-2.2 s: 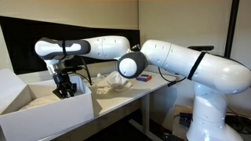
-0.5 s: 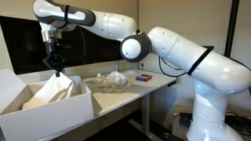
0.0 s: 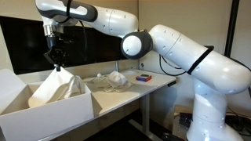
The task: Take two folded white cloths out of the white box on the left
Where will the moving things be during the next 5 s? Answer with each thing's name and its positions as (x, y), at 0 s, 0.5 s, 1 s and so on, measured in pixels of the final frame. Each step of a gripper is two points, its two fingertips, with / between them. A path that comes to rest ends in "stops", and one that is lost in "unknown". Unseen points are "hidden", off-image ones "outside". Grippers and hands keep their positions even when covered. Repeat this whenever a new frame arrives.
folded white cloth: (55, 89) (59, 82) (64, 70) (72, 63) (80, 60) (92, 59) (96, 61) (101, 64) (104, 67) (105, 68) (105, 69)
gripper: (61, 71)/(59, 71) (62, 63)/(61, 63) (68, 53)/(66, 53) (75, 47)/(74, 46) (85, 45)/(84, 45) (97, 45)/(96, 45) (105, 47)/(104, 47) (108, 54)/(107, 54) (106, 54)/(105, 54) (106, 56)/(105, 55) (107, 57)/(106, 57)

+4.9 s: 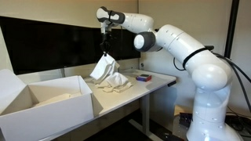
folded white cloth: (105, 69) (106, 68) (106, 68) (106, 69) (106, 70) (107, 70) (109, 70) (110, 72) (112, 76) stops
gripper: (106, 57)/(106, 57) (108, 56)/(107, 56) (110, 56)/(109, 56) (109, 57)/(109, 57) (109, 58)/(109, 58) (111, 59)/(111, 59) (114, 59)/(114, 59) (115, 59)/(114, 59) (117, 57)/(115, 56) (120, 55)/(117, 54) (123, 50)/(120, 49)

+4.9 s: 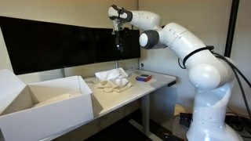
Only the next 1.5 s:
gripper: (122, 52)/(119, 50) (124, 47)/(121, 46) stops

